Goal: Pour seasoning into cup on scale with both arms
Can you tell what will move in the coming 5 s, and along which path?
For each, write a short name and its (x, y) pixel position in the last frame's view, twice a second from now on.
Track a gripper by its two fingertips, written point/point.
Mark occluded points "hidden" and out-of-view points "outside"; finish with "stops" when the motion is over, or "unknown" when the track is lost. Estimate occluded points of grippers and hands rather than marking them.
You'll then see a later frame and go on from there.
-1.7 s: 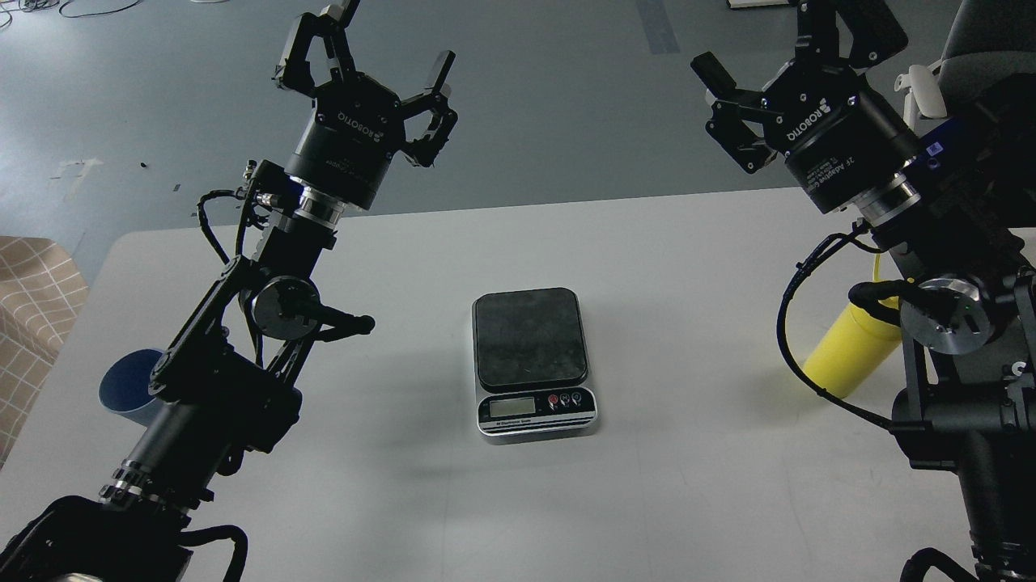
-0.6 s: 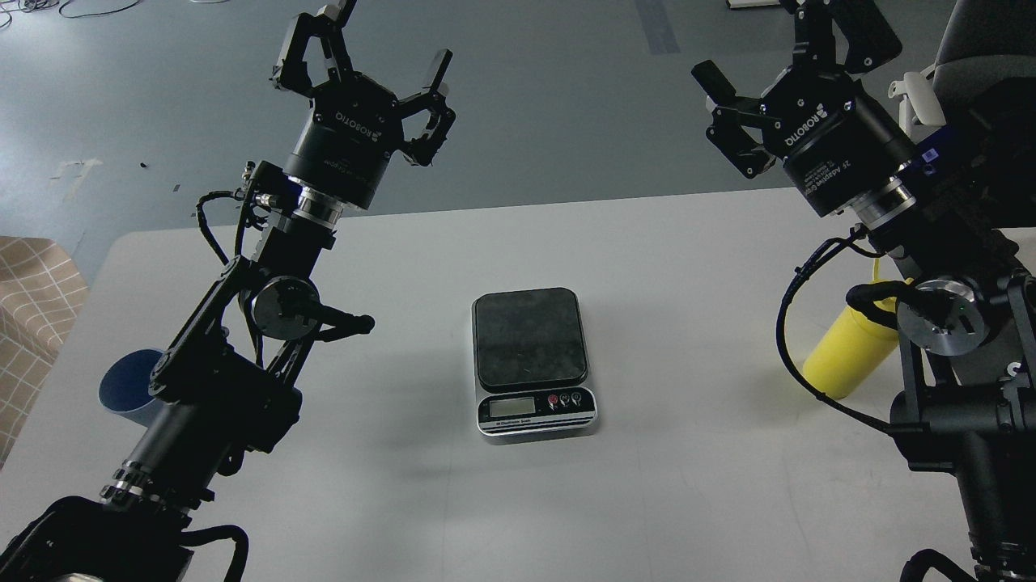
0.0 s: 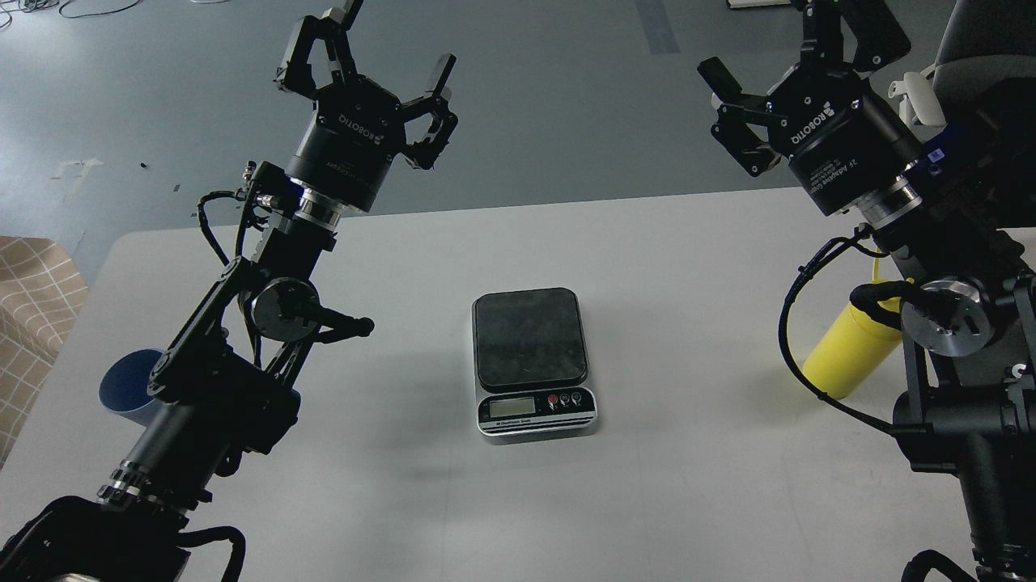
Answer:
robot's left gripper: outside/(444, 53) outside/(444, 54) outside/(440, 50) outside/(441, 49) outside/(441, 50) outside (333, 85)/(319, 108) (202, 224)/(148, 212) (86, 294)/(17, 287) (107, 343)/(41, 339) (124, 372)/(61, 367)
robot's right gripper: outside/(711, 57) outside/(713, 60) outside/(714, 62) outside/(714, 65) outside/(714, 69) outside/(715, 77) (785, 6)/(717, 91) (794, 8)/(723, 93) (787, 21)/(717, 105) (788, 35)/(718, 117) (788, 37)/(719, 119)

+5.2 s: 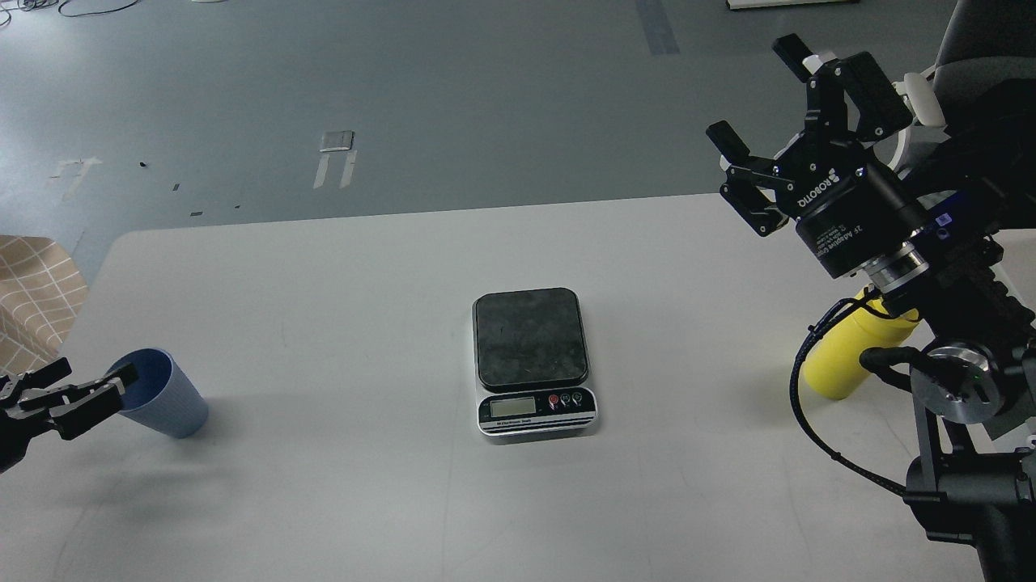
blue ribbed cup: (155, 393) (160, 393) (166, 394) (172, 394) (187, 385) (244, 345) (446, 306) (532, 301) (548, 308) (555, 311) (558, 316)
robot's left gripper: (128, 371)/(65, 366) (144, 367)/(92, 362) (159, 363)/(127, 359) (154, 367)/(145, 366) (153, 373)/(153, 373) (193, 309)/(193, 309) (436, 261)/(436, 261) (538, 265)/(538, 265) (545, 277)/(545, 277) (560, 287)/(535, 258) (551, 277)/(513, 239)
robot's right gripper: (787, 40)/(719, 122) (786, 42)/(718, 123) (784, 44)/(718, 125) (784, 44)/(718, 125) (784, 45)/(718, 126) (783, 51)/(719, 131) (791, 66)/(726, 144) (805, 66)/(738, 143) (810, 67)/(742, 144) stops

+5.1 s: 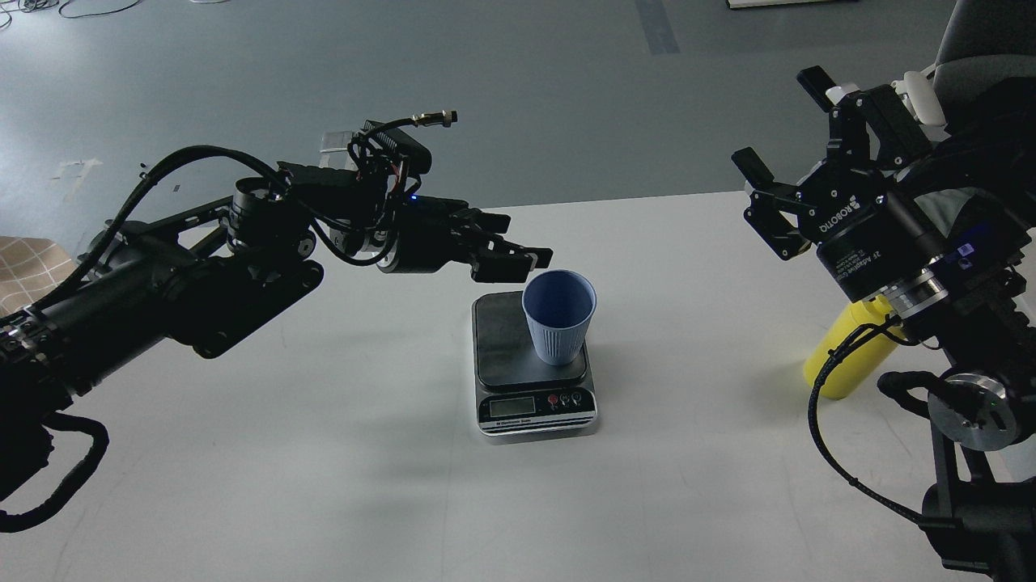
robot's left gripper: (548, 265)/(507, 230) outside/(405, 12) outside outside/(269, 48) outside/(229, 39) outside/(203, 52) outside/(196, 53) outside/(193, 58) outside/(185, 58) outside/(172, 61) outside/(155, 74)
robot's right gripper: (811, 72)/(744, 148) (858, 49)/(778, 126) outside/(911, 38) outside/(948, 178) outside/(913, 246) (932, 295)/(835, 320) (947, 320)/(848, 341) (942, 349)/(849, 367) (942, 352)/(849, 366) (909, 339)/(824, 351) (880, 334)/(800, 341)

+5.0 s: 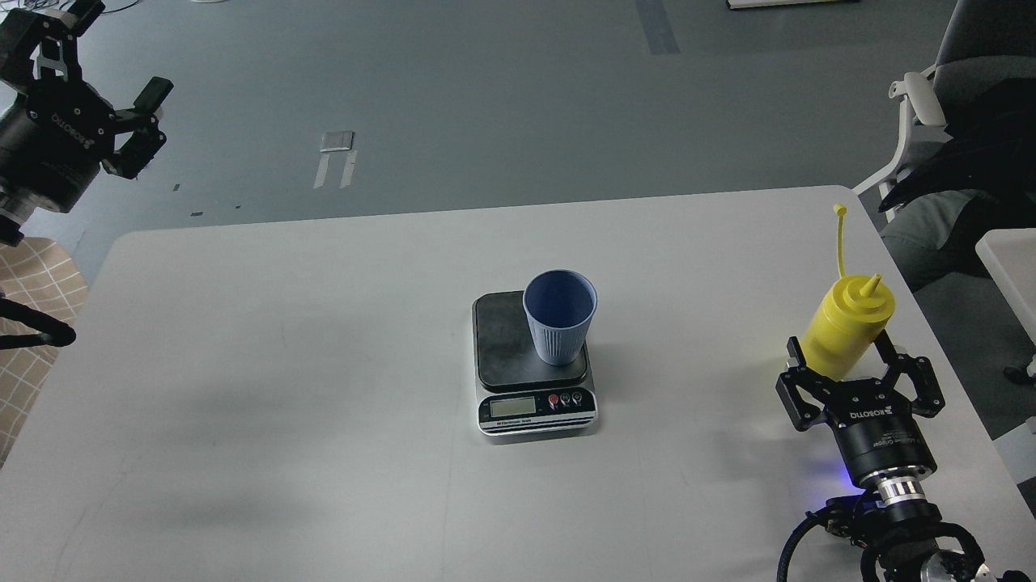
yellow squeeze bottle: (847, 328) (856, 327) (863, 322) (875, 285) (863, 189) (781, 94) (663, 85) (680, 122) (656, 154) (645, 178) (626, 194)
robot's left gripper: outside/(155, 74) (104, 19)/(166, 92) (110, 28)/(170, 100) (106, 38)/(165, 109) (79, 16)/(148, 89) outside/(119, 58) outside/(122, 66) outside/(115, 61) outside/(107, 56) outside/(107, 61) outside/(104, 56)
robot's right gripper: (879, 333)/(800, 340) (880, 340)/(815, 344) (881, 323)/(826, 327) (873, 312)/(873, 312) (888, 172)/(888, 172) (763, 82)/(763, 82) (647, 79)/(647, 79) (668, 122)/(668, 122) (629, 172)/(629, 172) (634, 178)/(634, 178) (617, 196)/(617, 196)

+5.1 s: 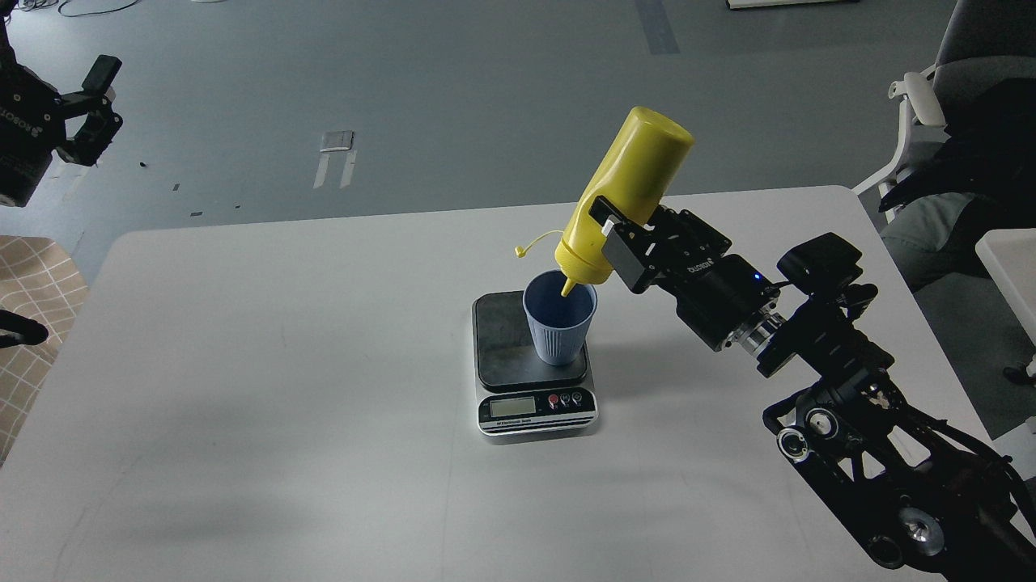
yellow squeeze bottle: (622, 197) (628, 189) (648, 172) (736, 188) (826, 210) (855, 248) (859, 278) (862, 306) (858, 312) stops
robot's left gripper: outside/(102, 54) outside/(97, 46) outside/(84, 31) outside/(89, 36) outside/(81, 37) outside/(65, 24) outside/(52, 26) outside/(58, 35) outside/(57, 28) outside/(61, 25) outside/(68, 14)
robot's right gripper: (614, 199)/(614, 199) (608, 200)/(608, 200) (637, 174)/(637, 174) (729, 101)/(729, 101) (834, 190)/(834, 190) (854, 252)/(851, 253) (859, 269)/(853, 271) (862, 302)/(855, 303) (896, 310)/(819, 319) (921, 371)/(840, 378) outside

